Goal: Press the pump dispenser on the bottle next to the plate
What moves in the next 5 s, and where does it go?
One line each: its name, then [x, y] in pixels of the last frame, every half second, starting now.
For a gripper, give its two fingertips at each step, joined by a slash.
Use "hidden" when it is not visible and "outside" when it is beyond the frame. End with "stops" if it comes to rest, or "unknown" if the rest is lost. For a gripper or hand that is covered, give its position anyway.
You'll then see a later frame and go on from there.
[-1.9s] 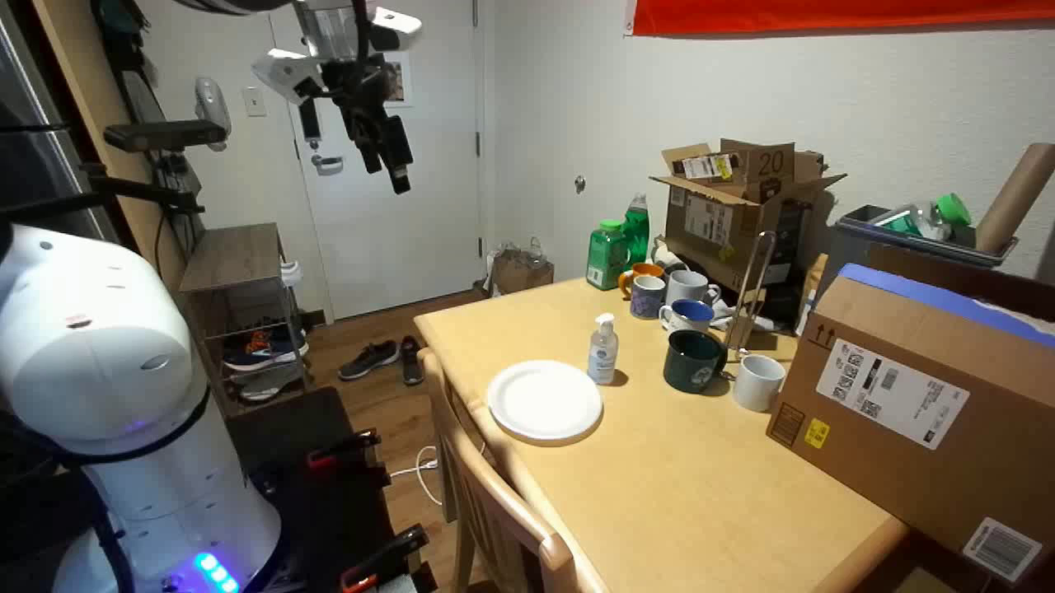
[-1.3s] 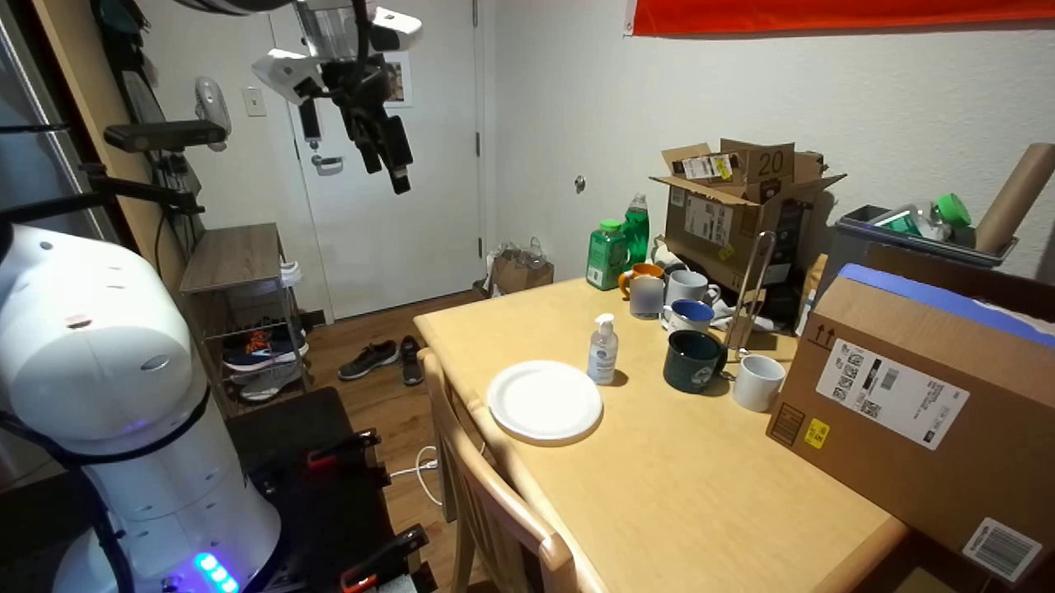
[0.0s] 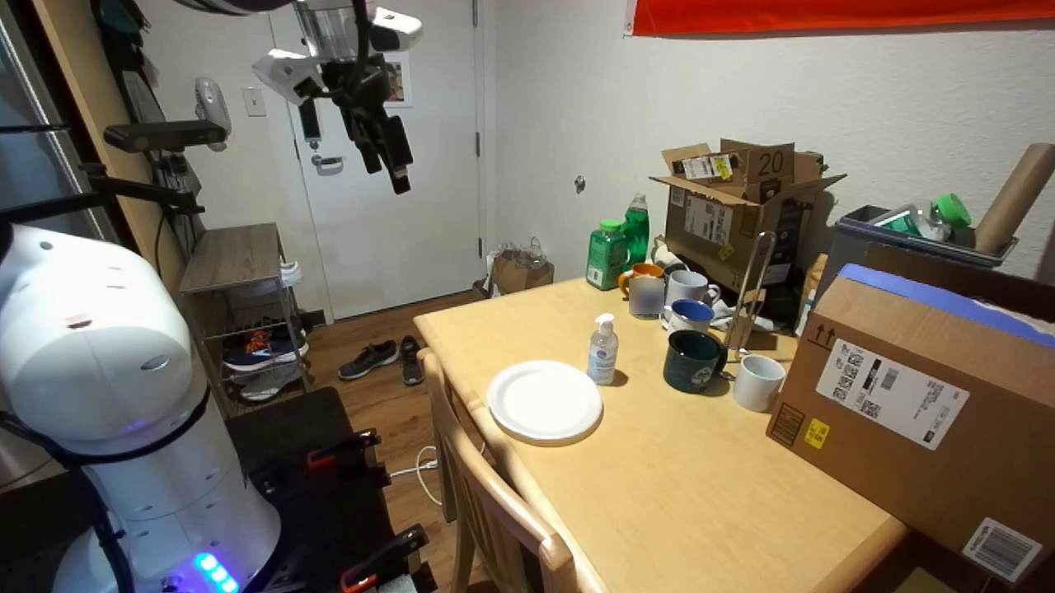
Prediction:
gripper: [405, 190]/[377, 172] [407, 186]/[379, 168] [428, 171]/[398, 153] [463, 165]/[431, 146] [489, 161]/[464, 147] [506, 157]/[500, 153] [532, 163]/[532, 163] [552, 164]/[552, 164] [571, 174]/[571, 174] [579, 191]/[578, 191] [578, 206]/[577, 205]

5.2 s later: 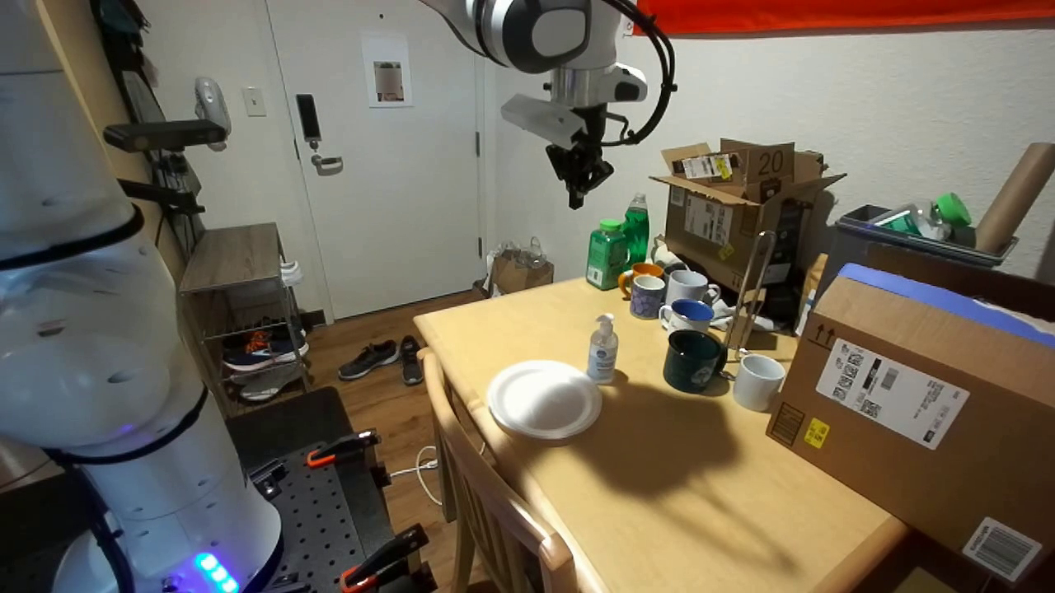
gripper: [577, 207]/[577, 207] [577, 207]/[576, 207] [578, 215]/[577, 214] [582, 230]/[581, 230] [592, 244]/[592, 244] [591, 257]/[591, 257] [587, 276]/[587, 276] [586, 266]/[586, 266] [589, 266]/[588, 265] [589, 277]/[588, 277] [589, 283]/[588, 283]

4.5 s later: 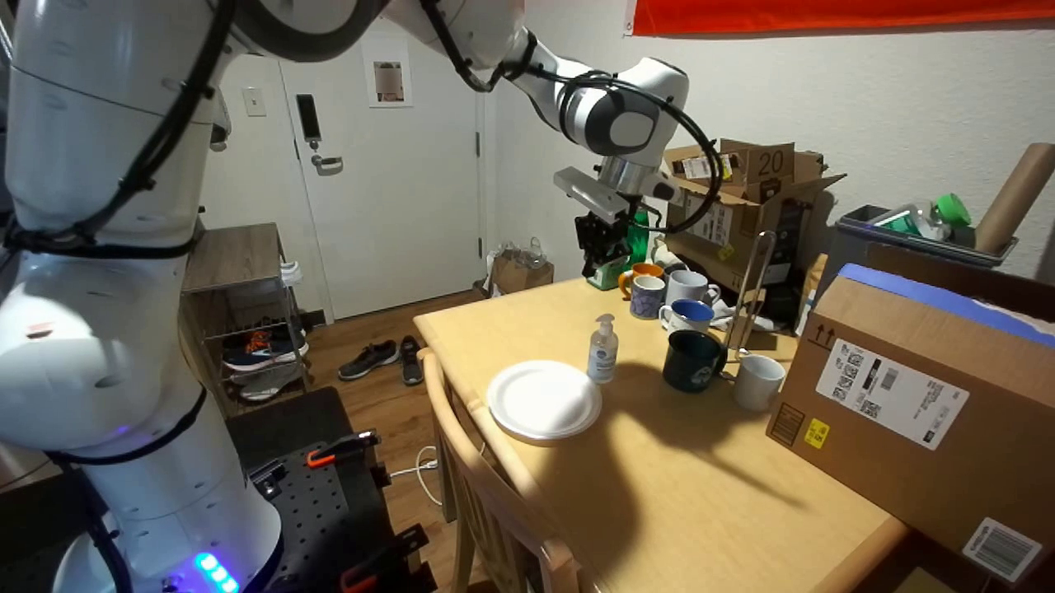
gripper: [589, 276]/[588, 276] [589, 283]/[588, 283] [590, 290]/[589, 289] [600, 292]/[599, 292] [605, 298]/[604, 298] [609, 303]/[609, 303] [605, 303]/[604, 303] [606, 305]/[605, 305] [601, 310]/[601, 310] stops

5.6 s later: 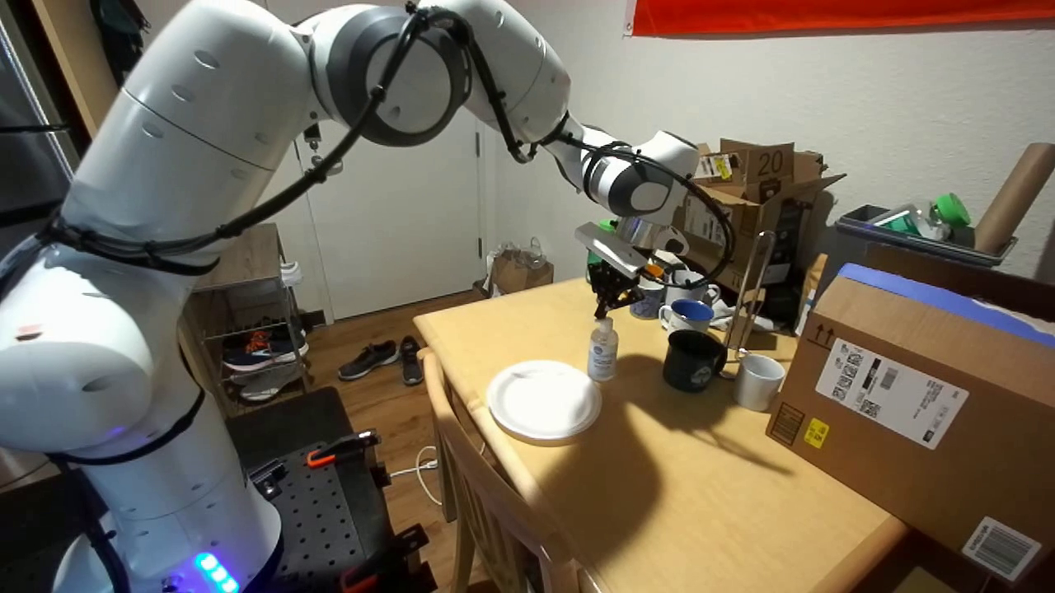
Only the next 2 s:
gripper: [600, 317]/[600, 317] [600, 315]/[600, 315] [604, 301]/[604, 300] [596, 274]/[596, 274] [594, 249]/[593, 249]

